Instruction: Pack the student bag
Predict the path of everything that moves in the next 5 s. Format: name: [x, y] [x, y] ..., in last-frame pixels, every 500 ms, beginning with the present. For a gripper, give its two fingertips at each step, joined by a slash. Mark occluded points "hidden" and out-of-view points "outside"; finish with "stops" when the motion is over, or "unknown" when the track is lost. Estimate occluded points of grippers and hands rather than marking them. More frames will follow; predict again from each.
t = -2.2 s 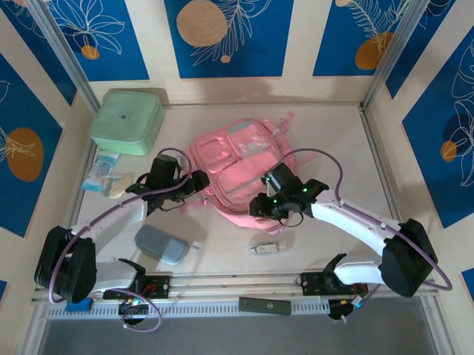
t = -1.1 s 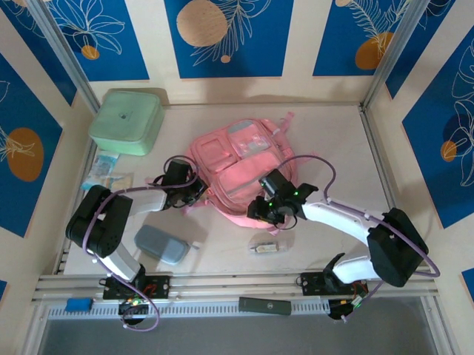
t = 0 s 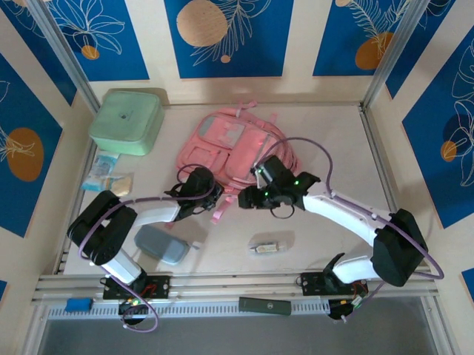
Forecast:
pink backpack: [236, 151] [239, 152] [241, 152] [241, 153] [241, 155] [240, 155] [240, 156] [240, 156] [242, 157] [244, 158] [256, 160]
robot's left gripper: [222, 190]/[222, 189] [225, 190]/[226, 189] [226, 187]/[226, 187] [226, 183]/[226, 183] [225, 182]/[225, 181] [216, 181]/[217, 181] [217, 182]/[217, 182] [217, 183]/[218, 183] [219, 183]/[219, 182] [220, 183]/[221, 182] [226, 183]/[226, 182]
robot's right gripper: [243, 201]/[256, 201] [232, 202]/[240, 202] [230, 197]/[239, 196] [232, 193]/[234, 193] [241, 198]/[241, 198] [265, 200]/[265, 200] [226, 183]/[238, 180] [226, 182]/[235, 180] [229, 187]/[239, 185] [230, 189]/[231, 189] [243, 197]/[243, 197]

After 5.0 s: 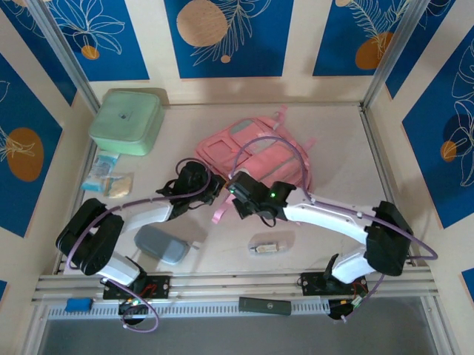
robot's left gripper: [224, 182]/[224, 181] [215, 163]/[215, 163] [212, 158]/[216, 151] [232, 189]/[238, 177] [237, 186]/[238, 185] [228, 178]/[228, 177] [219, 167]/[219, 167] [211, 161]/[211, 161] [216, 161]/[216, 160] stops
robot's right gripper: [245, 199]/[246, 198] [253, 192]/[254, 191] [249, 186]/[250, 185] [248, 189]/[248, 188] [247, 190]/[248, 189] [244, 189]/[245, 189] [248, 184]/[248, 184] [250, 202]/[255, 199] [248, 185]/[259, 186] [243, 187]/[251, 188] [255, 193]/[264, 194]

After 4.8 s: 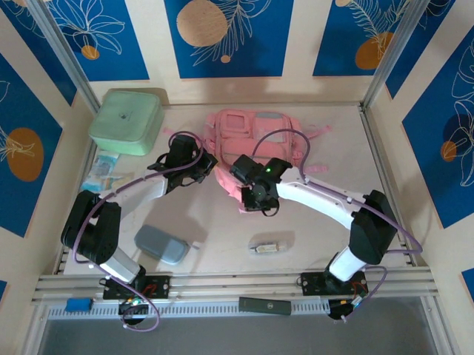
pink backpack: [252, 155] [252, 155] [252, 155] [251, 155] [251, 155] [248, 156] [245, 158] [244, 158] [242, 158] [239, 159] [235, 159]
robot's left gripper: [216, 162]/[217, 162] [216, 163]/[216, 162] [216, 163]/[216, 163] [216, 163]/[217, 162] [207, 160]/[207, 159] [197, 147]/[201, 141] [215, 184]/[221, 173] [228, 195]/[231, 186] [227, 196]/[229, 191] [206, 181]/[206, 180] [191, 182]/[192, 181]
robot's right gripper: [254, 206]/[260, 205] [254, 175]/[261, 178] [247, 188]/[255, 192] [244, 186]/[245, 187] [254, 192]/[254, 192] [251, 187]/[252, 187] [242, 190]/[242, 190] [238, 194]/[239, 194] [237, 196]/[237, 196] [256, 194]/[256, 194] [270, 189]/[270, 189]

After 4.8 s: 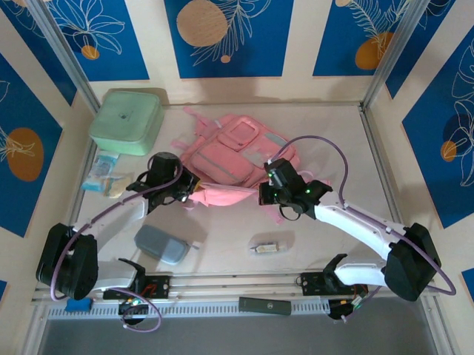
pink backpack: [236, 159] [234, 159] [233, 160] [232, 161] [229, 160] [242, 155] [259, 148] [257, 152] stops
robot's left gripper: [197, 181]/[197, 181] [187, 183]/[188, 183] [190, 175]/[194, 171] [219, 199]/[220, 198] [215, 215]/[215, 214] [213, 201]/[214, 201] [207, 164]/[212, 162] [241, 175]/[252, 174] [253, 177]/[264, 177] [256, 173]/[262, 173] [254, 171]/[256, 171]
robot's right gripper: [265, 190]/[265, 190] [274, 187]/[274, 187] [269, 184]/[280, 187] [266, 171]/[274, 177] [264, 167]/[264, 168] [273, 167]/[273, 168] [276, 161]/[276, 161] [271, 167]/[272, 167] stops

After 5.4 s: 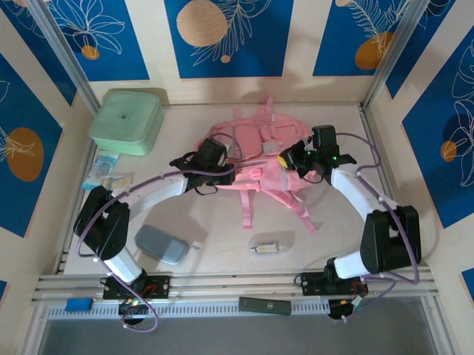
pink backpack: [259, 152] [255, 145] [255, 146] [255, 146] [255, 146] [248, 152] [241, 158] [240, 160] [234, 158] stops
robot's left gripper: [231, 175]/[232, 175] [231, 175]/[232, 174] [231, 180]/[232, 180] [233, 182]/[237, 182] [234, 180]/[235, 180] [224, 176]/[224, 176] [211, 183]/[212, 183] [219, 187]/[219, 187] [210, 187]/[211, 187] [194, 167]/[194, 166] [186, 167]/[193, 165]
robot's right gripper: [281, 158]/[281, 158] [278, 145]/[284, 155] [248, 165]/[255, 174] [249, 166]/[254, 173] [244, 166]/[252, 177] [248, 165]/[248, 165] [269, 150]/[274, 156] [242, 172]/[250, 184] [252, 166]/[252, 166] [259, 164]/[259, 164] [250, 160]/[256, 168]

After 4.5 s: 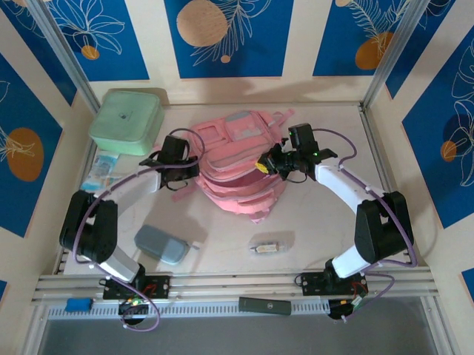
blue-gray pencil case: [161, 245] [161, 245] [161, 245] [161, 245] [161, 245] [156, 246] [158, 244] [159, 245] [169, 225] [220, 184] [281, 175]
robot's left gripper: [194, 168]/[195, 168] [188, 165]/[193, 164] [165, 188]/[183, 181] [140, 197]/[163, 182] [134, 198]/[155, 182] [131, 198]/[153, 181] [130, 199]/[152, 182] [128, 199]/[150, 182] [128, 199]/[149, 182] [140, 182]/[163, 169] [207, 171]/[229, 182]
robot's right gripper: [259, 164]/[259, 164] [250, 160]/[255, 167] [231, 188]/[250, 190] [183, 247]/[200, 229] [167, 253]/[181, 231] [162, 259]/[173, 234] [164, 257]/[173, 234] [164, 257]/[171, 239] [174, 241]/[180, 227] [212, 199]/[224, 191] [275, 178]/[290, 180]

